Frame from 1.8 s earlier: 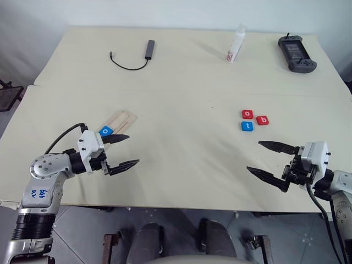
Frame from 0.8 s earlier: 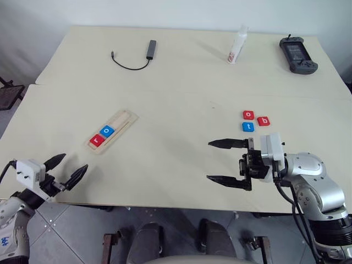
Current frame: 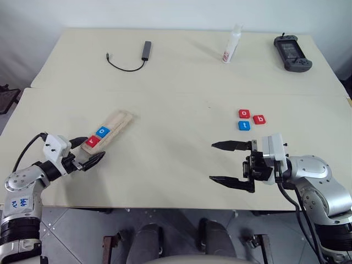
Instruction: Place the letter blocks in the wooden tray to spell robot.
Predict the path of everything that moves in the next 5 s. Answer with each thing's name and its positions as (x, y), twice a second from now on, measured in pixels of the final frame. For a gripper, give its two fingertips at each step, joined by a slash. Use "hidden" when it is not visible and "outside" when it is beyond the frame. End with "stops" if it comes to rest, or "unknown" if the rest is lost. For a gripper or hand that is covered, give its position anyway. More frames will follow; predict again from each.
wooden tray: (108, 132) (110, 134) (111, 135) (112, 135) (135, 138) (174, 140) (199, 150) (213, 156) stops
red letter r block: (92, 141) (95, 143) (96, 144) (96, 144) (117, 146) (153, 145) (176, 150) (190, 153) stops
blue letter o block: (103, 132) (105, 134) (106, 135) (107, 136) (130, 138) (169, 140) (191, 148) (205, 153) stops
left gripper: (88, 137)/(106, 152) (91, 139)/(106, 153) (92, 140)/(107, 154) (90, 140)/(105, 154) (112, 140)/(124, 156) (152, 137)/(158, 158) (175, 142)/(177, 165) (168, 141)/(169, 165) (147, 141)/(151, 165) (153, 143)/(158, 168) (157, 142)/(164, 168)
right gripper: (211, 145)/(209, 177) (212, 145)/(209, 176) (212, 146)/(209, 177) (212, 146)/(209, 177) (221, 146)/(217, 176) (246, 153)/(237, 181) (270, 161)/(255, 186) (295, 166)/(274, 186) (298, 144)/(275, 161) (281, 116)/(261, 130) (272, 111)/(251, 122)

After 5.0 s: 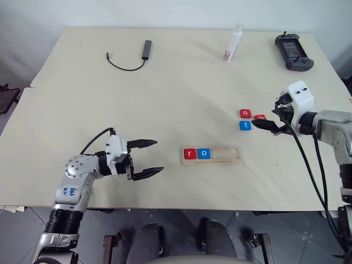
red letter b block: (261, 120) (260, 119) (263, 139) (266, 156) (259, 157) (260, 157) (254, 155) (235, 154) (217, 153) (215, 153) (213, 153)
left gripper: (157, 142)/(164, 168) (159, 142)/(166, 168) (166, 142)/(171, 168) (172, 141)/(175, 168) (169, 139)/(173, 166) (168, 141)/(172, 169) (167, 142)/(172, 170) stops
right gripper: (272, 111)/(251, 122) (266, 118)/(253, 122) (269, 138)/(256, 141) (272, 156)/(259, 157) (276, 138)/(259, 154) (262, 142)/(258, 160) (248, 146)/(249, 161) (228, 143)/(230, 162) (208, 141)/(211, 162) (214, 143)/(215, 159) (217, 147)/(217, 155)

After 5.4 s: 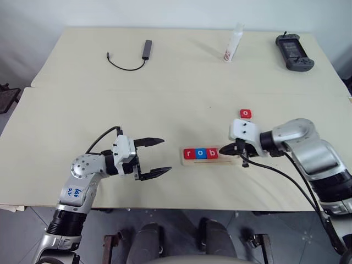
left gripper: (164, 141)/(172, 167) (165, 141)/(172, 168) (165, 140)/(172, 167) (165, 139)/(173, 166) (165, 139)/(173, 166) (166, 139)/(173, 166) (166, 138)/(173, 165) (162, 136)/(169, 162) (155, 134)/(162, 159) (159, 139)/(166, 164) (160, 137)/(168, 162)
right gripper: (219, 151)/(219, 152) (214, 155)/(213, 157) (220, 147)/(220, 149) (217, 144)/(217, 146) (213, 147)/(213, 149) (223, 152)/(223, 154) (229, 151)/(228, 154) (250, 146)/(242, 154) (278, 140)/(260, 154) (268, 115)/(246, 129) (263, 115)/(244, 124)

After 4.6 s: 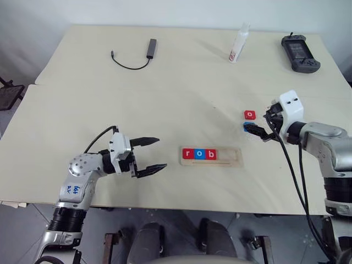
red letter o block: (245, 114) (245, 114) (244, 113) (249, 131) (255, 148) (255, 157) (256, 157) (254, 156) (231, 153) (219, 153) (219, 153)
left gripper: (159, 140)/(167, 164) (160, 137)/(168, 162) (162, 136)/(170, 162) (166, 137)/(173, 163) (170, 138)/(176, 164) (172, 140)/(177, 166) (169, 141)/(175, 167) (166, 141)/(173, 168) (163, 140)/(172, 166) stops
right gripper: (266, 112)/(244, 126) (263, 116)/(244, 123) (250, 113)/(237, 114) (256, 130)/(243, 132) (261, 148)/(249, 150) (262, 156)/(247, 159) (258, 152)/(251, 161) (253, 149)/(252, 162) (230, 147)/(229, 159) (216, 144)/(217, 161) (230, 137)/(227, 158)

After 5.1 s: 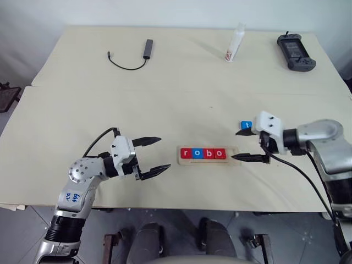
blue letter t block: (245, 126) (245, 126) (245, 126) (245, 126) (249, 124) (254, 149) (256, 156) (257, 157) (253, 150) (232, 152) (231, 153)
left gripper: (162, 139)/(171, 164) (155, 131)/(165, 156) (155, 130)/(165, 154) (157, 132)/(168, 156) (160, 132)/(172, 156) (166, 134)/(175, 159) (166, 137)/(174, 163) (165, 140)/(171, 167) stops
right gripper: (235, 134)/(231, 157) (293, 144)/(271, 156) (271, 122)/(250, 131) (257, 123)/(236, 126) (256, 123)/(242, 125) (261, 148)/(246, 148) (261, 149)/(251, 161) (258, 144)/(255, 166) (252, 144)/(251, 156) (230, 146)/(230, 159) (237, 146)/(237, 154)

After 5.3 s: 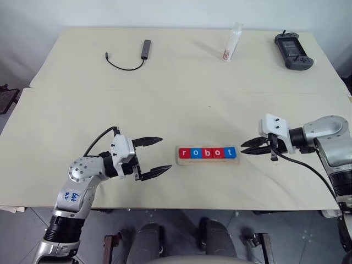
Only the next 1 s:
left gripper: (163, 139)/(172, 166) (162, 138)/(172, 164) (152, 141)/(162, 165)
right gripper: (240, 146)/(240, 152) (236, 151)/(235, 153) (258, 142)/(250, 161)

